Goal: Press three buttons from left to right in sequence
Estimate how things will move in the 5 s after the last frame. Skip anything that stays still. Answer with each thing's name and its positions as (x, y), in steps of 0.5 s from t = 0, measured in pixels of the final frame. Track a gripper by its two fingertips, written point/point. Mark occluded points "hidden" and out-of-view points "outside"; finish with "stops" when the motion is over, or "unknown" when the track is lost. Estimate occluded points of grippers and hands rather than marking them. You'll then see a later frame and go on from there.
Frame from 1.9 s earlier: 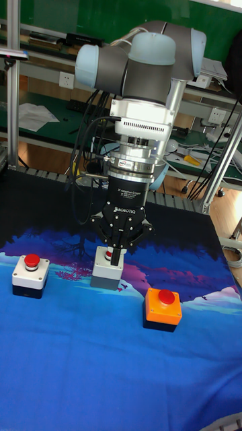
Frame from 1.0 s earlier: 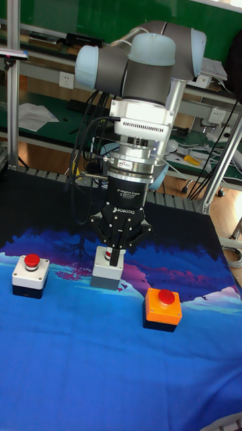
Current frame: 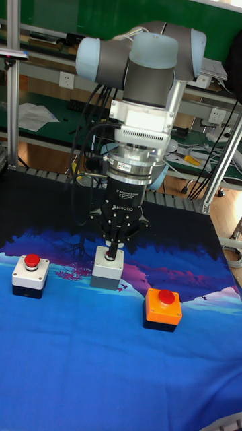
black two-finger gripper: (110, 257)/(113, 258) (110, 256)/(113, 256) (109, 254)/(112, 254) (108, 252)/(111, 252) (90, 249)/(93, 249) (68, 247)/(71, 247) (49, 250)/(52, 250) (35, 251)/(38, 252) (30, 252)/(33, 253) (29, 256)/(32, 256) (28, 259)/(31, 259)

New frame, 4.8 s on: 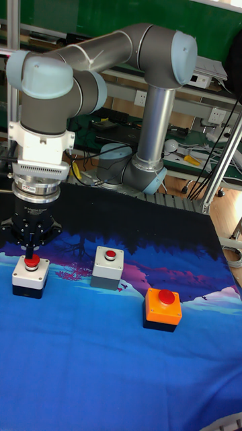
black two-finger gripper: (28, 258)/(31, 259) (29, 260)/(32, 260) (29, 261)/(33, 261) (30, 262)/(33, 262) (29, 262)/(32, 262) (28, 258)/(31, 259) (27, 255)/(30, 255) (31, 250)/(34, 251) (41, 243)/(44, 244) (51, 236)/(54, 236) (65, 232)/(68, 232)

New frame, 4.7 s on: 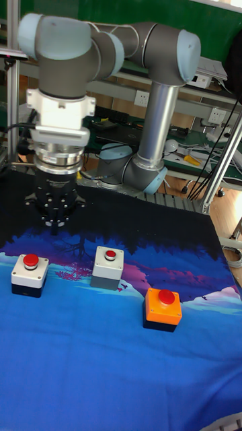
black two-finger gripper: (53, 234)/(56, 235) (73, 230)/(76, 231) (90, 228)/(93, 228) (87, 231)/(90, 232) (85, 235)/(88, 235) (87, 239)/(90, 240) (107, 248)/(110, 249) (111, 251)/(114, 251) (110, 252)/(113, 252) (104, 244)/(107, 245) (103, 242)/(106, 243)

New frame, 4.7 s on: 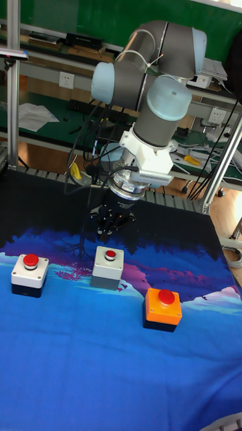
black two-finger gripper: (101, 240)/(104, 241) (104, 244)/(107, 245) (107, 248)/(110, 249) (110, 252)/(113, 253) (110, 252)/(113, 252) (109, 252)/(112, 252) (109, 252)/(112, 253) stops

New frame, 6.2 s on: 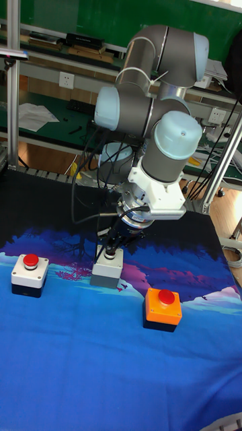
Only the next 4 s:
black two-finger gripper: (108, 253)/(111, 254) (107, 248)/(110, 249) (107, 244)/(110, 245) (110, 248)/(114, 249) (116, 252)/(119, 253) (128, 256)/(131, 256) (141, 259)/(144, 260) (157, 279)/(160, 280) (170, 295)/(173, 296)

